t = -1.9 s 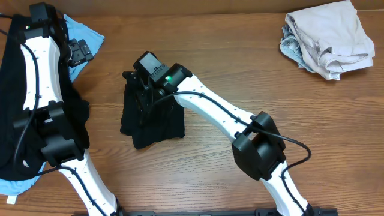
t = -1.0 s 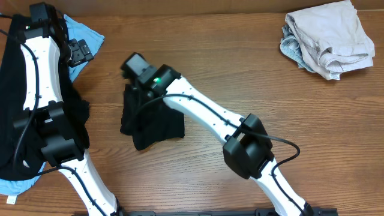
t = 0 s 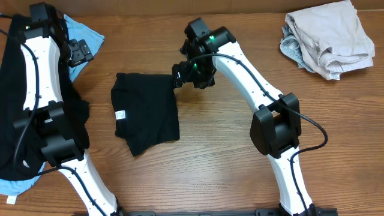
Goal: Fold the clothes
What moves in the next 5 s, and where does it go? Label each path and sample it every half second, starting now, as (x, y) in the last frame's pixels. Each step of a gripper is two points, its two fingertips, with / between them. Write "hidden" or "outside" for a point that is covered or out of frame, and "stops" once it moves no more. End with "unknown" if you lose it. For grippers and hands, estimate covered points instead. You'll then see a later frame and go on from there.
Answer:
small folded black garment: (146, 111) (153, 108) (160, 105) (170, 101) (192, 90) (215, 80) (224, 76) (224, 76) (224, 76) (224, 76) (226, 79)
robot's right gripper: (173, 89)/(194, 88) (162, 107)/(172, 107) (172, 107)/(172, 107) (201, 92)/(201, 92) (247, 74)/(249, 75) (211, 61)/(236, 62) (183, 60)/(211, 59) (192, 70)/(215, 70) (194, 73)/(213, 75) (201, 78)/(210, 79) (208, 78)/(208, 78)

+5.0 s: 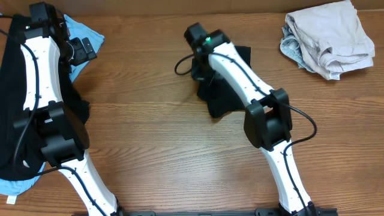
small folded black garment: (226, 79) (247, 37) (327, 20) hidden hidden (373, 1) (351, 4) (338, 20) (336, 26) (335, 26) (332, 25)
robot's right gripper: (208, 78)/(208, 78) (257, 27)/(258, 27) outside outside outside outside (354, 3)/(355, 3) (313, 20)/(341, 19) (302, 8)/(330, 8) outside (301, 43)/(327, 47)

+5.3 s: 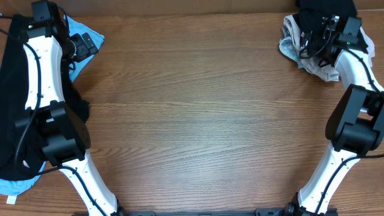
robot's left gripper: (68, 67)/(93, 52) (68, 67)/(93, 52) (68, 67)/(93, 52) (68, 67)/(93, 52) (68, 67)/(93, 52) (68, 67)/(93, 52) (68, 67)/(93, 52) (68, 67)/(93, 52) (68, 67)/(93, 52) (75, 61)/(101, 47) (105, 50)/(140, 43)
robot's right gripper: (303, 43)/(328, 48) outside (356, 30)/outside (341, 35)/outside (305, 30)/(350, 28) (283, 102)/(317, 98) (281, 117)/(310, 119) (273, 123)/(303, 120) stops

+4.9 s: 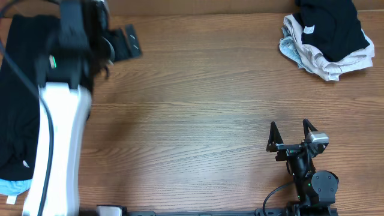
robot's left gripper: (102, 48)/(136, 39) (109, 87)/(140, 84) (103, 115)/(135, 117) (103, 123)/(134, 123) (106, 127)/(136, 126) stops

